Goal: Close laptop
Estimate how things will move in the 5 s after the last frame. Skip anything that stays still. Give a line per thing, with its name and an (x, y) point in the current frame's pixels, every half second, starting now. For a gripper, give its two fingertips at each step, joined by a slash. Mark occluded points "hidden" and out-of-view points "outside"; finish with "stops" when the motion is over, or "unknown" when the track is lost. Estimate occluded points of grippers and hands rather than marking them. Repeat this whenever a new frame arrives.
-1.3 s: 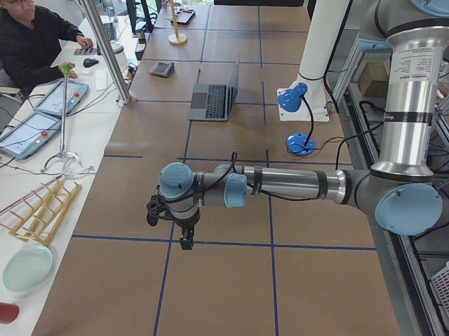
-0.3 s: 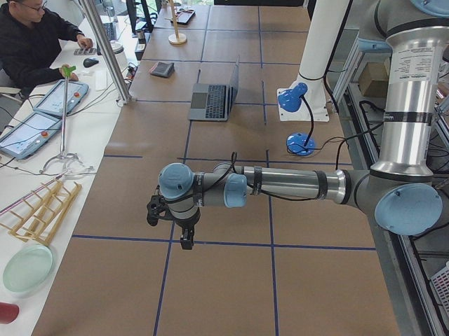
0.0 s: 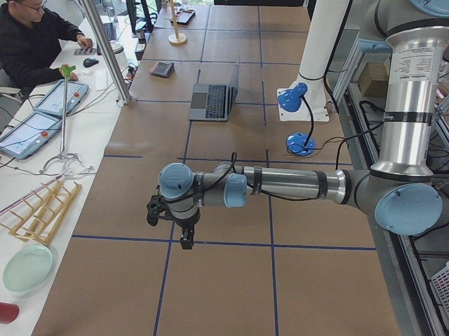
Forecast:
left gripper: (187, 249)/(187, 246) (184, 229)/(184, 225) (181, 208)/(181, 205) (178, 188)/(178, 185) (194, 147)/(196, 145) (213, 105)/(214, 104) (229, 78)/(231, 77) (241, 75)/(243, 74) (247, 75)/(250, 75) (247, 80)/(250, 79) (246, 84)/(249, 84)
right gripper: outside outside outside outside outside outside outside outside (259, 50)/(261, 50) (255, 57)/(257, 57) (250, 64)/(252, 64)

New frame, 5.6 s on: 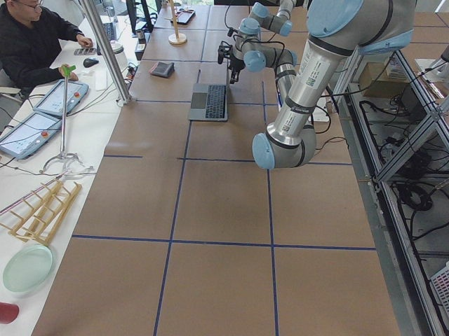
left gripper: (232, 83)/(234, 83) (223, 87)/(226, 86) (215, 90)/(218, 89) (206, 94)/(209, 93) (202, 99)/(205, 98) (200, 102)/(202, 102) (198, 105)/(200, 105) (196, 108)/(198, 108) (190, 116)/(192, 115) (182, 132)/(183, 130) (175, 164)/(172, 162)
right gripper: (237, 64)/(239, 64) (229, 67)/(231, 67) (220, 69)/(222, 69) (212, 71)/(214, 71) (205, 77)/(208, 77) (201, 72)/(203, 72) (197, 65)/(199, 65) (193, 58)/(195, 58) (200, 43)/(202, 43) (211, 26)/(213, 26) (221, 10)/(224, 10)

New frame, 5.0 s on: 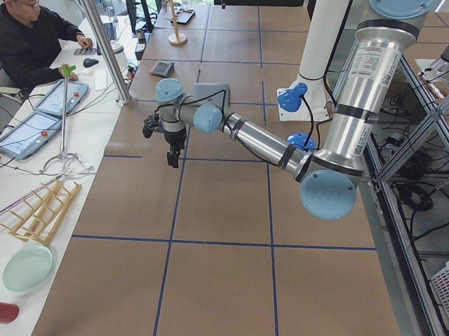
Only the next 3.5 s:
left gripper: (175, 167)/(171, 165) (177, 209)/(176, 206) (179, 238)/(180, 235) (180, 240)/(181, 237) stops

